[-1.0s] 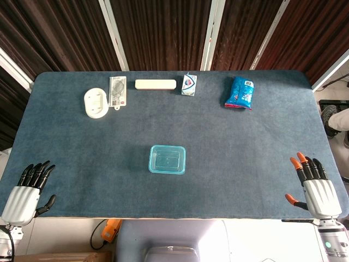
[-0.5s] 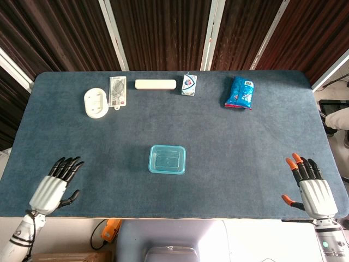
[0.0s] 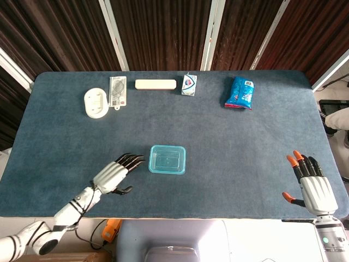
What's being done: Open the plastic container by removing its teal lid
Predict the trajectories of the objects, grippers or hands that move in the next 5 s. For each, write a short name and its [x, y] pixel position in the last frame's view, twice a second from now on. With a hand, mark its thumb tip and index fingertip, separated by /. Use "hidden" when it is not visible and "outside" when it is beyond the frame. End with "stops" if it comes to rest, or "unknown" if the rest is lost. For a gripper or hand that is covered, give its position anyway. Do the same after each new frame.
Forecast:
teal plastic lid: [167, 159] [167, 159] [168, 159] [168, 158] [167, 159] [170, 162] [171, 164] stops
clear plastic container: [167, 160] [167, 160] [168, 160] [168, 159] [167, 160] [170, 162] [171, 164] stops
left robot hand: [132, 187]/[145, 160] [157, 178]/[170, 152] [162, 174]/[174, 148] [161, 173]/[174, 147] [160, 174]/[171, 148] [163, 176]/[173, 152] [165, 178]/[174, 153] stops
right robot hand: [283, 193]/[287, 156] [289, 194]/[295, 157] [289, 194]/[296, 156] [286, 194]/[290, 157] [269, 191]/[268, 155] [236, 184]/[225, 154] [214, 185]/[204, 167] [203, 182]/[195, 167] [193, 181]/[187, 168] [187, 181]/[182, 170] [185, 181]/[181, 171]

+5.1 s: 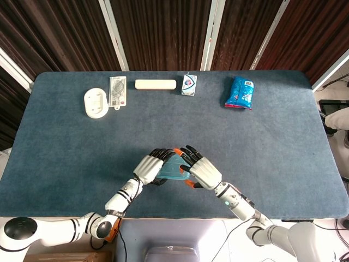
teal plastic lid: [172, 165] [172, 165] [172, 164] [173, 165] [174, 167] [174, 167] [174, 167] [174, 166] [173, 165] [173, 159] [196, 148]
clear plastic container: [172, 165] [172, 165] [172, 165] [172, 166] [173, 169] [174, 170] [174, 170] [174, 170] [173, 171] stops
left robot hand: [167, 179]/[176, 153] [167, 179]/[176, 153] [167, 179]/[176, 154] [167, 180]/[176, 155] [166, 183]/[177, 157] [167, 184]/[177, 157] [167, 185]/[177, 158] [164, 182]/[174, 156] [151, 177]/[160, 151] [128, 170]/[133, 141] [93, 166]/[91, 135]
right robot hand: [185, 181]/[181, 171] [185, 181]/[181, 171] [185, 179]/[181, 169] [186, 176]/[182, 164] [188, 176]/[183, 165] [184, 174]/[182, 168] [183, 174]/[182, 170] [182, 173]/[182, 170] [182, 173]/[182, 169] [183, 168]/[182, 161] [205, 157]/[204, 151]

